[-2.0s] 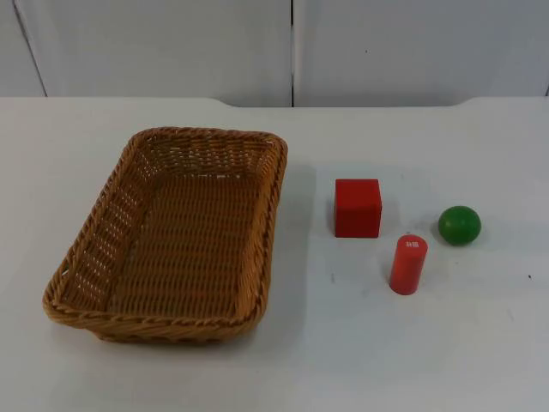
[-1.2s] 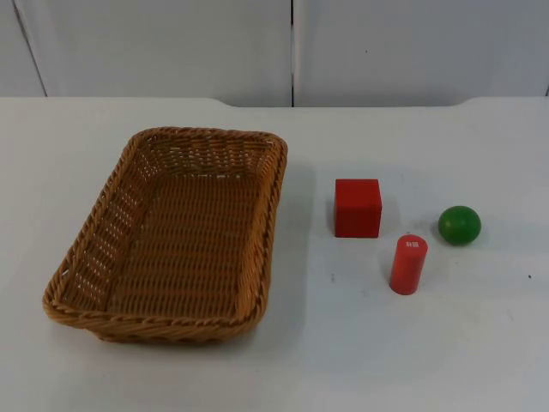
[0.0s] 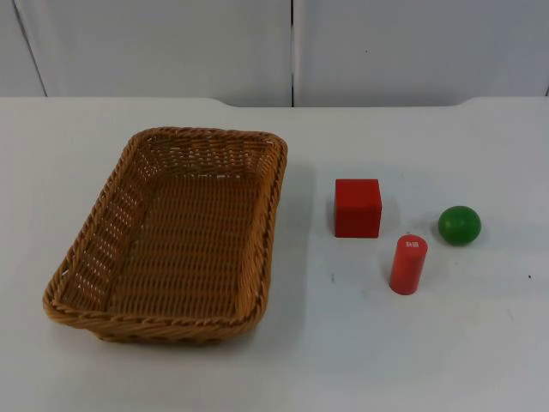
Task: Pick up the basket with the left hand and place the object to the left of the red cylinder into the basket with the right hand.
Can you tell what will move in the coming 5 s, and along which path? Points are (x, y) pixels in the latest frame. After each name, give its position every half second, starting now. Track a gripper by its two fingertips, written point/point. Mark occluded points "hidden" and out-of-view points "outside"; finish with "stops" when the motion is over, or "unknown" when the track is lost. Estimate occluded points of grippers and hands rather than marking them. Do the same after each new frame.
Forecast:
robot's left gripper: outside outside outside outside outside outside outside outside outside outside/(5, 178) outside/(74, 198)

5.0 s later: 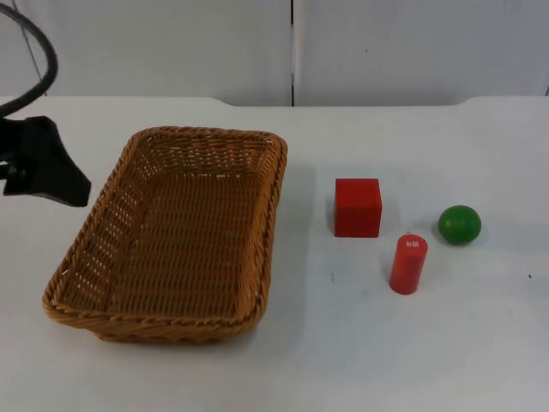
brown wicker basket: (175, 233) (175, 233) (175, 233) (175, 233) (175, 233) (175, 233) (176, 242) (172, 217) (165, 229) (155, 244) (118, 252)
robot's left gripper: outside/(74, 198) (40, 190)/(113, 185) (72, 194)/(136, 189) (80, 218)/(142, 216) (83, 230)/(147, 232) (99, 233)/(137, 233) (124, 237)/(132, 236) (119, 205)/(128, 203) (104, 210)/(114, 207) (90, 226)/(100, 223) (42, 235)/(53, 230)

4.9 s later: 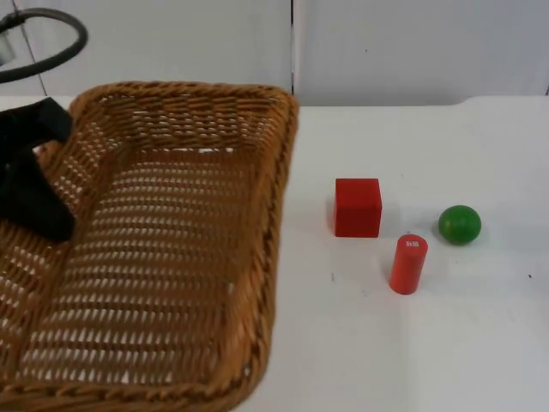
brown wicker basket: (123, 251) (101, 256) stops
robot's left gripper: (61, 236)/(71, 232) (33, 241)/(44, 237) (29, 244)/(39, 241) stops
robot's right gripper: outside outside outside outside (546, 54)/outside (421, 99)/(472, 69) (381, 159)/(412, 120) (338, 208)/(358, 164) (344, 225)/(356, 176) (348, 226)/(357, 182) (353, 229)/(358, 203)

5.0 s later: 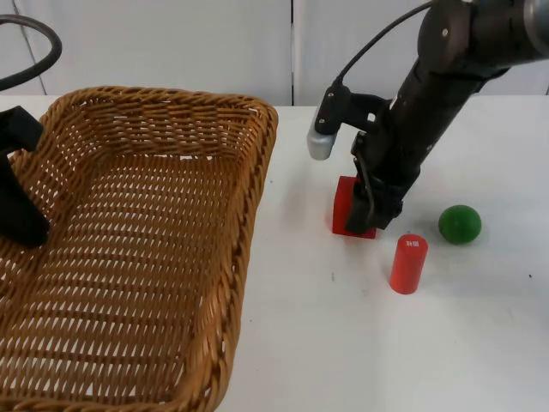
red cube: (357, 207) (369, 145) (402, 38) (456, 0) (463, 0) (392, 15) (320, 30) (261, 72) (205, 121) (161, 160) (167, 178)
robot's right gripper: (353, 229)/(358, 203) (361, 167)/(368, 141) (399, 54)/(414, 29) (449, 9)/outside (456, 9)/outside (454, 10)/outside (334, 25)/outside (175, 122)/(200, 87) (140, 136)/(169, 103) (143, 174)/(171, 141) (133, 184)/(177, 133)

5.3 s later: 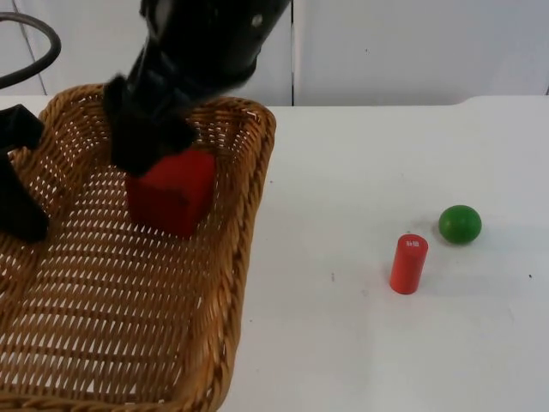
brown wicker basket: (97, 257) (97, 257) (97, 257) (97, 257) (97, 256) (103, 250) (132, 232) (154, 227) (157, 230) stops
red cube: (171, 189) (171, 189) (171, 189) (171, 189) (171, 188) (174, 185) (188, 179) (200, 184) (201, 191) (199, 197) (200, 197)
robot's left gripper: (29, 237)/(39, 233) (29, 237)/(39, 233) (29, 237)/(39, 233) (29, 236)/(39, 233) (29, 236)/(39, 233) (31, 231)/(41, 228) (68, 224)/(77, 220) (102, 227)/(110, 224) (101, 231)/(108, 229) (106, 234)/(113, 231) (93, 237)/(127, 224)
robot's right gripper: (130, 142)/(176, 91) outside outside outside outside outside outside outside outside stops

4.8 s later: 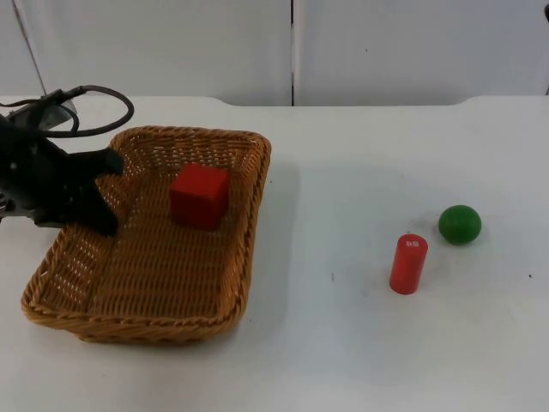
robot's left gripper: (106, 234)/(114, 231) (69, 217)/(131, 200) (25, 100)/(96, 86) outside/(75, 31) outside/(25, 11) outside outside outside outside outside outside

